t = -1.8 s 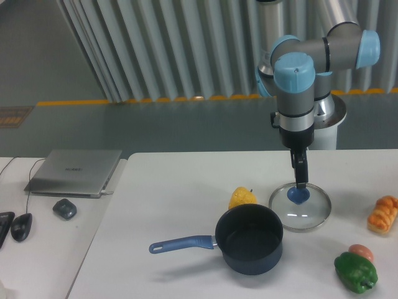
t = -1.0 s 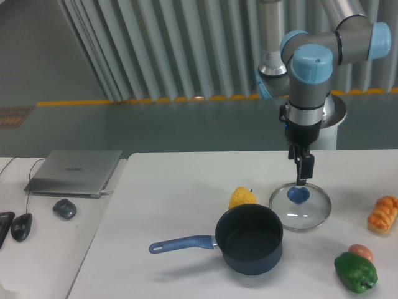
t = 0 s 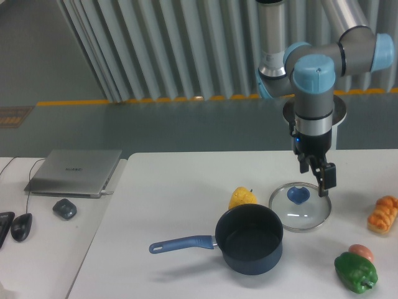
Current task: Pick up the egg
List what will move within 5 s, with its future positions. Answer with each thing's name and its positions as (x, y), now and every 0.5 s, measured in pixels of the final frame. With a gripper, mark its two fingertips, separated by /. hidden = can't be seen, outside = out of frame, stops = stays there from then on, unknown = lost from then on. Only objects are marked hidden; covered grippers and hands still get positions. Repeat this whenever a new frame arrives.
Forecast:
brown egg: (361, 254) (361, 254) (361, 254) (361, 254) (361, 254) (361, 254) (360, 257) (359, 260) (357, 262) stops
green bell pepper: (356, 272) (356, 272) (356, 272) (356, 272) (356, 272) (356, 272) (354, 275) (352, 278) (351, 280) (350, 283) (349, 284)
robot gripper: (323, 195)/(305, 172) (337, 213)/(324, 189) (350, 231)/(344, 206) (364, 241)/(360, 216) (372, 249)/(368, 223) (366, 254)/(362, 229) (362, 259)/(358, 233) (359, 263)/(356, 237) (359, 265)/(356, 240) (356, 268)/(353, 243) (355, 271)/(353, 245)

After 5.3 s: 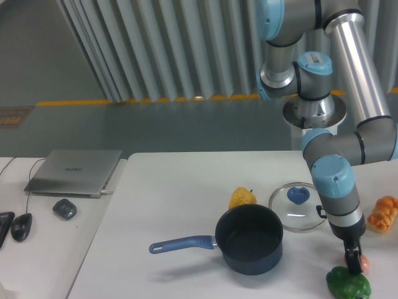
brown egg: (357, 263) (358, 261) (359, 258) (359, 255) (360, 254) (360, 250) (356, 239) (348, 222) (329, 208) (316, 199) (309, 195)
green bell pepper: (349, 285) (349, 285) (341, 292) hidden hidden hidden hidden hidden hidden hidden hidden
robot gripper: (355, 272)/(353, 247) (355, 271)/(354, 250) (356, 269)/(354, 252) (356, 266)/(355, 252) (357, 263)/(355, 250) (358, 260)/(356, 246) (356, 249)/(353, 235) (349, 233)/(346, 220) (333, 219)/(328, 206) (320, 210)/(315, 196) (314, 206)/(309, 193)

